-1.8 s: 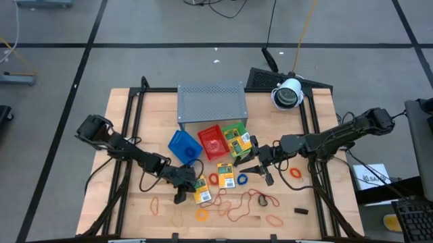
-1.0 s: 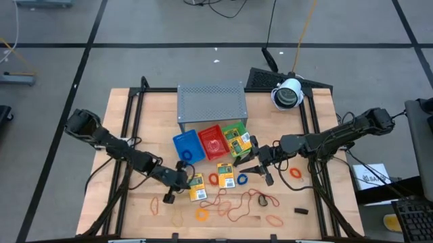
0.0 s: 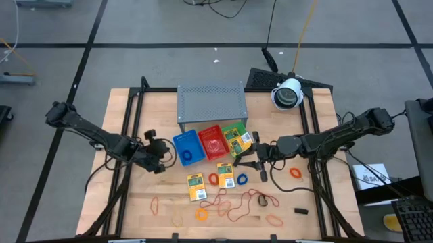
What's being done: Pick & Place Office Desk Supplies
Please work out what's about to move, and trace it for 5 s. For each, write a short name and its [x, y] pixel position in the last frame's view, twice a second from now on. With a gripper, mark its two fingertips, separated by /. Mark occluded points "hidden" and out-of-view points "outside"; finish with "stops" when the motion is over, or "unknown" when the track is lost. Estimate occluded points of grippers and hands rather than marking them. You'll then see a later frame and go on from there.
blue plastic basket: [189, 147] [190, 147] [191, 148] [194, 148] [197, 150] stops
red plastic basket: [214, 142] [214, 142] [215, 142] [218, 143] [221, 144] stops
robot's left gripper: [170, 149]/[170, 149] [169, 143]/[169, 143] [176, 141]/[176, 142] [178, 140]/[178, 140] [179, 143]/[179, 143] [186, 146]/[186, 146] [191, 141]/[191, 141] [194, 136]/[194, 136] [192, 128]/[192, 128] [190, 123]/[190, 123] [200, 128]/[200, 128]

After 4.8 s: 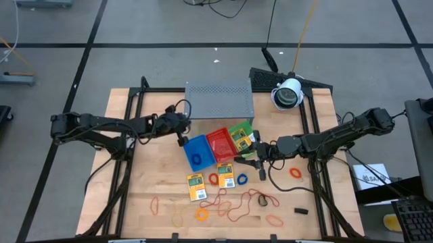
robot's left gripper: [192, 124]/[192, 124] [208, 128]/[208, 128] [220, 124]/[220, 124] [211, 116]/[211, 116] [207, 115]/[207, 116] [207, 115]/[207, 116] [202, 119]/[202, 119] [192, 129]/[192, 129] [191, 138]/[191, 138] [194, 142]/[194, 143] [199, 144]/[199, 144]
robot's right gripper: [237, 161]/[236, 154] [237, 161]/[236, 154] [239, 147]/[240, 142] [243, 127]/[243, 126] [249, 123]/[249, 123] [250, 118]/[250, 118] [247, 118]/[247, 118] [246, 120]/[246, 120] [248, 134]/[248, 134] [249, 141]/[249, 141] [249, 146]/[249, 146]

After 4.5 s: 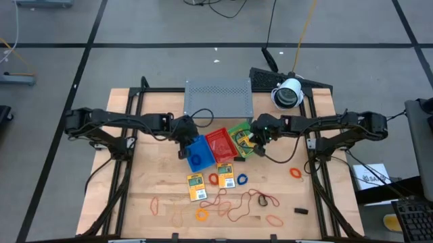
blue plastic basket: [199, 153] [199, 153] [199, 153] [198, 154] [198, 154] [198, 155] [194, 149] [192, 146] [191, 150] [191, 152] [192, 154]
robot's left gripper: [194, 142]/[194, 143] [199, 144]/[199, 144] [203, 141]/[203, 141] [201, 142]/[201, 142] [201, 139]/[201, 139] [202, 139]/[202, 139] [204, 143]/[204, 143] [205, 141]/[205, 141] [206, 144]/[206, 144] [206, 148]/[206, 148] [206, 153]/[206, 154]
robot's right gripper: [249, 141]/[249, 141] [249, 146]/[249, 146] [249, 144]/[249, 144] [251, 146]/[251, 146] [245, 152]/[245, 152] [239, 154]/[239, 154] [238, 156]/[238, 156] [236, 156]/[236, 156] [238, 157]/[238, 157] stops

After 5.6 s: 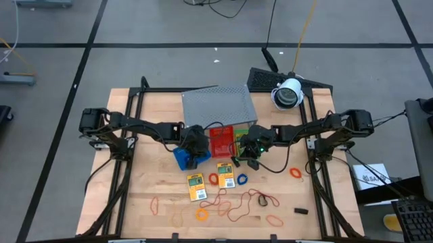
robot's left gripper: [206, 157]/[206, 157] [207, 161]/[207, 161] [207, 165]/[207, 165] [219, 145]/[219, 146] [215, 139]/[215, 140] [196, 148]/[196, 148] [181, 162]/[181, 162] [176, 173]/[176, 173] [179, 176]/[179, 176] [186, 155]/[186, 156] [191, 138]/[191, 138]
robot's right gripper: [239, 160]/[239, 160] [239, 160]/[239, 160] [239, 160]/[239, 160] [238, 157]/[238, 157] [238, 152]/[238, 152] [241, 150]/[241, 150] [241, 150]/[241, 150] [241, 149]/[241, 149] [241, 150]/[241, 150] [235, 152]/[235, 152] [233, 147]/[233, 147]

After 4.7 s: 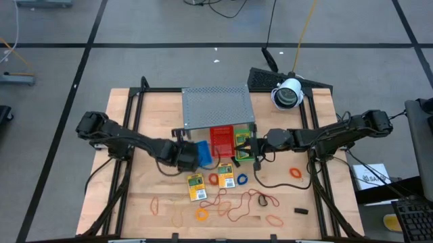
grey perforated metal shelf: [218, 109] [218, 109] [218, 108] [216, 101] stops
robot's left gripper: [188, 143]/[188, 144] [199, 146]/[199, 147] [202, 133]/[202, 133] [199, 122]/[199, 122] [219, 128]/[219, 128] [218, 123]/[218, 123] [220, 115]/[220, 115] [227, 130]/[227, 130] [206, 164]/[206, 164] [205, 174]/[205, 174] [208, 170]/[208, 170]
robot's right gripper: [234, 149]/[234, 149] [237, 151]/[237, 151] [238, 160]/[238, 160] [240, 163]/[240, 163] [240, 158]/[240, 158] [241, 156]/[241, 156] [242, 155]/[242, 155] [242, 155]/[242, 155] [242, 157]/[242, 157] [240, 152]/[240, 152] [241, 152]/[241, 152]

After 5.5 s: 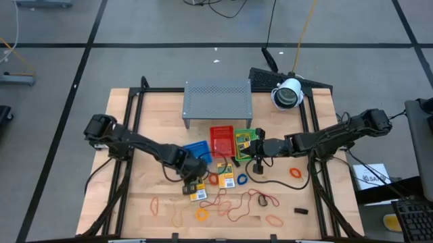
blue plastic basket: [194, 156] [194, 154] [194, 146] [193, 141] stops
robot's left gripper: [194, 179]/[194, 179] [184, 176]/[184, 176] [181, 158]/[181, 158] [182, 154]/[183, 154] [183, 181]/[183, 182] [208, 175]/[208, 177] [182, 177]/[181, 177] [171, 201]/[171, 202] [173, 200]/[173, 202] [179, 192]/[181, 200] [182, 194]/[185, 203]
robot's right gripper: [241, 152]/[241, 152] [241, 152]/[241, 152] [241, 152]/[241, 152] [241, 153]/[241, 153] [234, 156]/[234, 156] [235, 156]/[235, 156] [259, 162]/[259, 162] [248, 189]/[248, 189] [238, 184]/[238, 184] [238, 181]/[238, 181] [238, 181]/[238, 181]

